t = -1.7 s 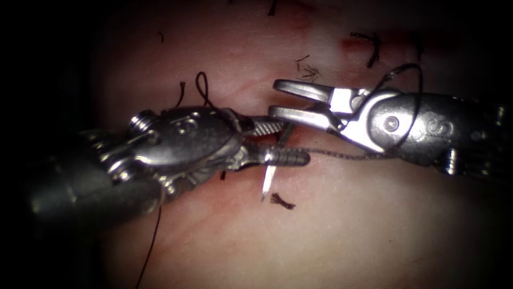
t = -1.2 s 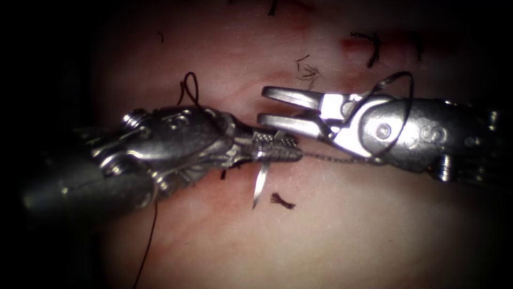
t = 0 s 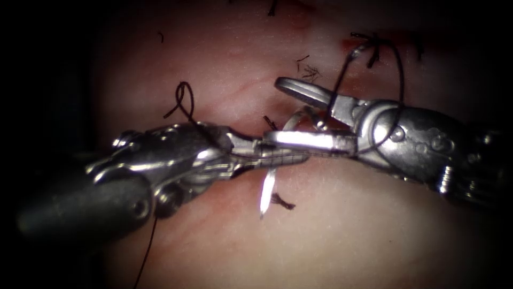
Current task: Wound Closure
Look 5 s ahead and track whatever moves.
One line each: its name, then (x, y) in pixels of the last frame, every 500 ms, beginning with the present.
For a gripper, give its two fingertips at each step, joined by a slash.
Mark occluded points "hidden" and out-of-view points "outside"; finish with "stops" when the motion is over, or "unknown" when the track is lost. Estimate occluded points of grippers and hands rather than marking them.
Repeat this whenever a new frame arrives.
curved suture needle: (289, 142) (293, 138) (297, 135) (322, 108) (359, 66) (345, 63) (334, 64) (327, 71) (324, 87) (322, 110) (320, 126)
black suture thread: (248, 143) (253, 143) (259, 142) (262, 135) (265, 124) (259, 121) (255, 119) (250, 120) (246, 132) (243, 143) (243, 145)
left gripper: (303, 148)/(308, 157) (305, 142)/(314, 156) (307, 137)/(320, 155) (310, 138)/(325, 164) (313, 144)/(330, 181) (324, 144)/(339, 179) (321, 142)/(335, 176) (321, 144)/(335, 177) (316, 147)/(331, 179) (311, 149)/(325, 182) (308, 151)/(322, 183)
right gripper: (276, 83)/(264, 138) (281, 84)/(272, 127) (286, 85)/(280, 116) (312, 65)/(310, 88) (353, 30)/(353, 49) (335, 30)/(332, 48) (322, 32)/(318, 49) (313, 41)/(310, 57) (312, 59)/(309, 72) (312, 86)/(309, 97) (311, 105)/(308, 116)

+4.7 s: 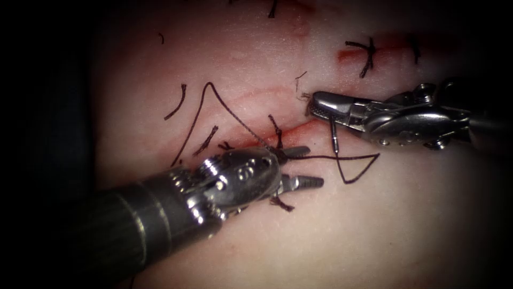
curved suture needle: (321, 120) (319, 130) (318, 141) (316, 137) (311, 112) (306, 87) (293, 72) (296, 83) (300, 94) (302, 106) (308, 134)
black suture thread: (242, 144) (243, 146) (244, 148) (244, 140) (243, 118) (242, 96) (224, 68) (226, 70) (228, 73) (229, 77) (233, 98)
left gripper: (309, 150)/(324, 182) (306, 151)/(320, 183) (303, 153)/(317, 185) (302, 155)/(315, 187) (304, 160)/(316, 191) (306, 165)/(317, 194) (306, 166)/(317, 195) (305, 170)/(317, 199) (304, 174)/(317, 202) (302, 179)/(316, 206) (297, 179)/(312, 205)
right gripper: (313, 97)/(309, 108) (310, 110)/(307, 121) (307, 122)/(304, 133) (303, 118)/(301, 130) (296, 89)/(295, 104) (289, 60)/(289, 78) (271, 44)/(269, 57) (275, 57)/(273, 69) (278, 71)/(277, 82) (281, 84)/(279, 95) (281, 110)/(279, 122)

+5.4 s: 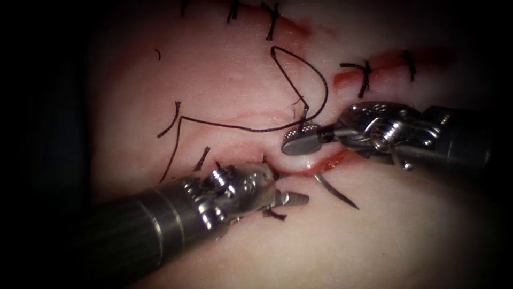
curved suture needle: (317, 162) (321, 132) (323, 109) (324, 111) (322, 115) (322, 116) (334, 128) (346, 139) (366, 132) (398, 98) (387, 107)
black suture thread: (238, 123) (243, 104) (247, 88) (248, 90) (248, 95) (247, 97) (250, 100) (253, 103) (255, 103) (255, 101) (257, 89)
left gripper: (293, 173)/(309, 199) (306, 156)/(317, 190) (319, 139)/(325, 179) (334, 124)/(335, 162) (353, 124)/(348, 158) (347, 123)/(341, 152) (361, 130)/(360, 151) (374, 137)/(379, 151) (399, 136)/(407, 149) (442, 124)/(446, 147) (423, 149)/(420, 167)
right gripper: (285, 135)/(282, 149) (322, 101)/(316, 120) (359, 74)/(351, 97) (384, 68)/(379, 97) (388, 62)/(382, 92) (386, 62)/(380, 92) (383, 65)/(378, 97) (381, 67)/(376, 102) (381, 73)/(380, 106) (387, 84)/(391, 110) (401, 83)/(407, 101)

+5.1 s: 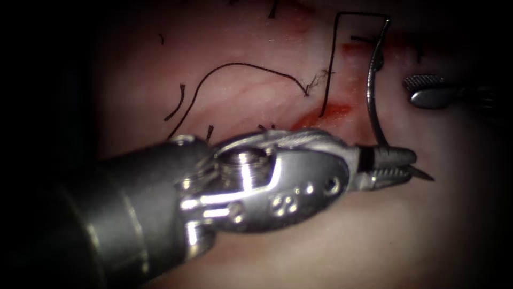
curved suture needle: (382, 111) (339, 124) (337, 128) (345, 133) (353, 136) (352, 133) (355, 107) (363, 111) stops
black suture thread: (258, 87) (250, 87) (252, 87) (252, 87) (252, 88) (246, 92) (247, 92) (256, 90) (260, 90) (261, 92) (257, 89)
left gripper: (416, 157)/(412, 173) (366, 171)/(362, 187) (362, 175)/(357, 190) (371, 181)/(366, 197) (379, 185)/(374, 200) (368, 148)/(370, 201) (317, 157)/(326, 210) (325, 140)/(328, 171) (329, 126)/(337, 139) (314, 118)/(320, 129) (299, 112)/(305, 122)
right gripper: (404, 83)/(410, 99) (371, 100)/(392, 108) (343, 97)/(362, 108) (324, 107)/(345, 118) (319, 107)/(326, 114) (320, 104)/(325, 112) (337, 64)/(343, 76) (350, 63)/(354, 79) stops

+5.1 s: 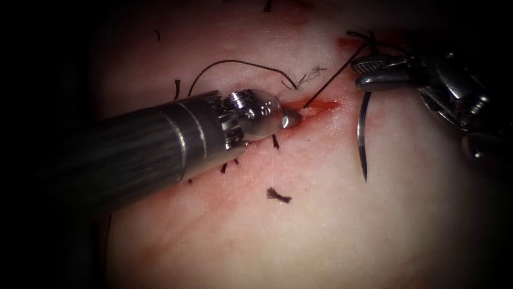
curved suture needle: (366, 113) (336, 96) (327, 92) (313, 89) (304, 101) (310, 103) (313, 106) (314, 105) (314, 100) stops
black suture thread: (256, 88) (242, 87) (238, 91) (234, 90) (233, 96) (240, 105) (238, 110) (236, 110) (238, 105) (236, 104) (235, 102)
left gripper: (297, 111)/(302, 120) (289, 123)/(293, 137) (287, 130)/(291, 144) (286, 130)/(290, 144) (292, 132)/(298, 152) (309, 140)/(319, 173) (323, 168)/(333, 203) (322, 182)/(330, 213) (311, 177)/(318, 207) stops
right gripper: (352, 65)/(356, 82) (323, 51)/(325, 69) (313, 55)/(313, 73) (300, 52)/(300, 69) (288, 67)/(288, 84) (291, 70)/(292, 87) (293, 76)/(294, 93) (292, 78)/(294, 94) (292, 68)/(294, 84) (290, 67)/(292, 81) (288, 65)/(290, 78)

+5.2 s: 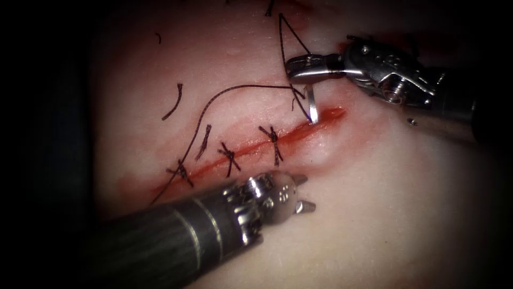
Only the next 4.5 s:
curved suture needle: (311, 100) (310, 99) (310, 104) (313, 110) (312, 119) (314, 137) (324, 145) (316, 131) (311, 124) (310, 122)
black suture thread: (234, 101) (232, 102) (229, 106) (229, 111) (233, 119) (224, 130) (226, 131) (228, 124) (233, 119) (233, 118)
left gripper: (308, 178)/(315, 208) (307, 179)/(316, 209) (309, 182)/(317, 212) (310, 184)/(318, 213) (310, 187)/(318, 215) (306, 187)/(314, 216) (305, 186)/(313, 214) (309, 170)/(318, 203) (328, 137)/(337, 176) (341, 127)/(349, 166)
right gripper: (287, 64)/(289, 77) (285, 64)/(287, 77) (285, 75)/(286, 86) (288, 87)/(289, 96) (286, 99)/(287, 107) (285, 123)/(287, 131) (290, 130)/(292, 138) (300, 109)/(304, 107) (337, 76)/(342, 78) (337, 72)/(341, 80)

